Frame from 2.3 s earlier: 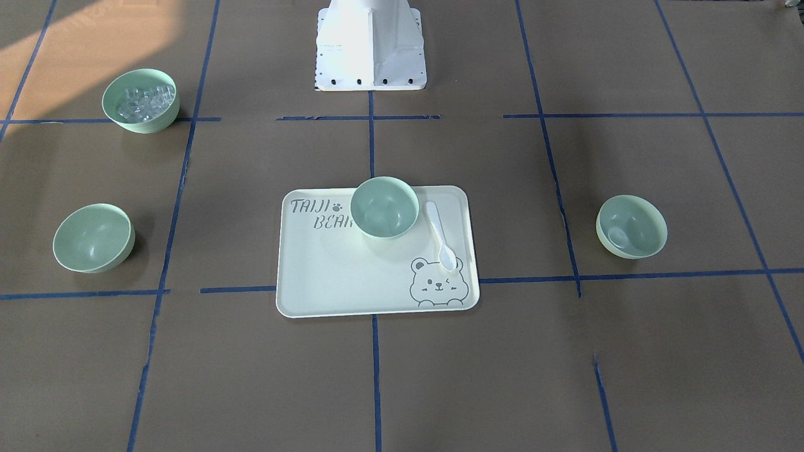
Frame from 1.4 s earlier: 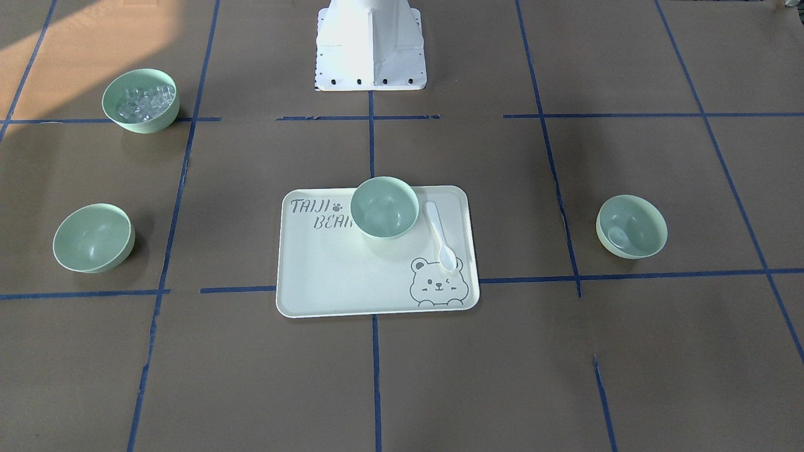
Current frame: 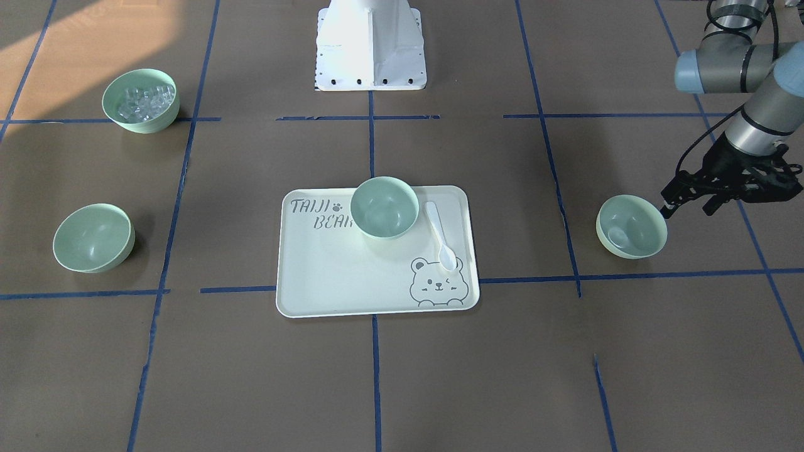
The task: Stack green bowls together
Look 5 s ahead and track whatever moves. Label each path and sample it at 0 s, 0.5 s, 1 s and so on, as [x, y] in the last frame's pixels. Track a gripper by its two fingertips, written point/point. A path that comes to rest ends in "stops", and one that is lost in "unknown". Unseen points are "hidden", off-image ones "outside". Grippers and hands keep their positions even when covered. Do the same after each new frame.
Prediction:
empty green bowl: [632, 227] [630, 223] [628, 219] [625, 217] [614, 227] [602, 237] [549, 235] [488, 230] [447, 222] [420, 211] [393, 200]
robot's left gripper: [706, 213]/[666, 215] [682, 219]/[645, 221] [663, 221]/[640, 223] [651, 217]/[648, 217] [657, 218]/[655, 218] [625, 229]/[624, 230] [579, 228]/[577, 229] [505, 220]/[504, 221] [458, 214]/[456, 215] [427, 201]/[425, 202] [416, 192]/[414, 192]
robot's right gripper: outside outside outside outside [17, 230]/outside [71, 243]/[27, 243] [85, 243]/[45, 243] [78, 243]/[74, 244] [83, 244]/[81, 244] [80, 252]/[78, 252] [83, 256]/[81, 256]

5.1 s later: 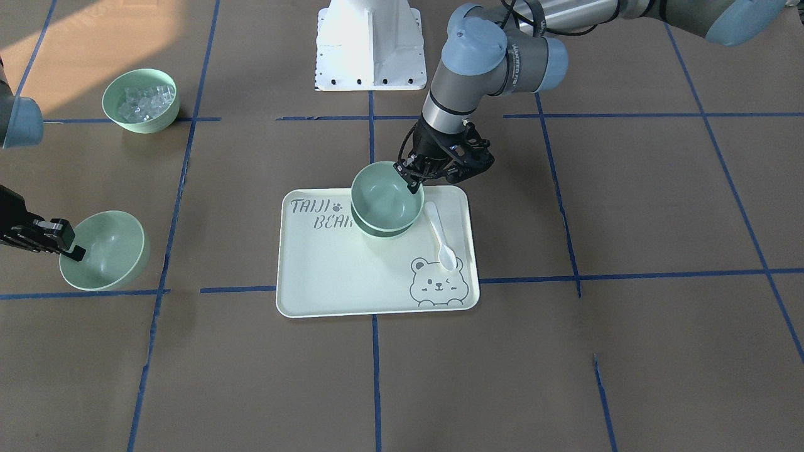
empty green bowl: [104, 251] [104, 252] [134, 251] [188, 241] [265, 221] [343, 201] [379, 195] [384, 200] stops
robot's left gripper: [414, 190]/[412, 191] [416, 187]/[406, 190] [443, 185]/[407, 198] [497, 195]/[454, 205] [566, 211]/[519, 219] [626, 223]/[573, 227] [683, 229]/[627, 230] [707, 227]/[651, 227] [738, 230]/[680, 229] [797, 223]/[736, 219] outside
robot's right gripper: [83, 256]/[81, 256] [84, 257]/[82, 257] [98, 260]/[96, 261] [169, 244]/[167, 245] [263, 222]/[261, 222] [328, 203]/[326, 204] [350, 194]/[348, 194] [358, 197]/[351, 198] [355, 193]/[318, 196] [269, 185]/[216, 191] [111, 201]/[51, 213]

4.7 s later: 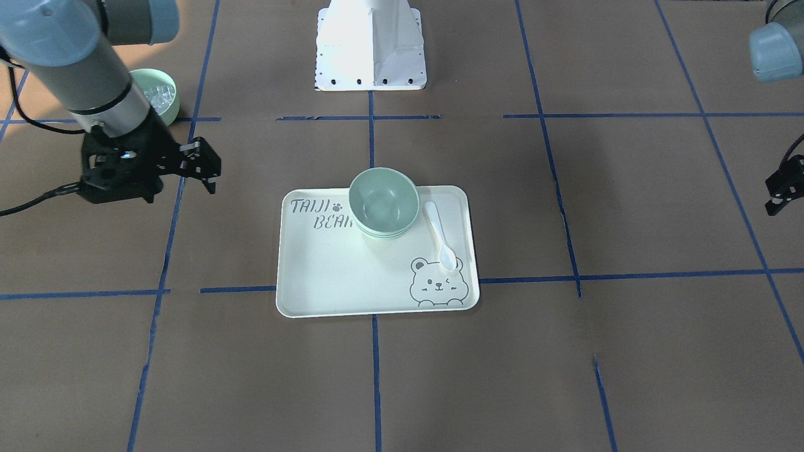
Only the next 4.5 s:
robot's left gripper: outside/[772, 211] outside outside outside outside stops
robot's right gripper: [211, 190]/[155, 199] [33, 205]/outside outside outside outside stops

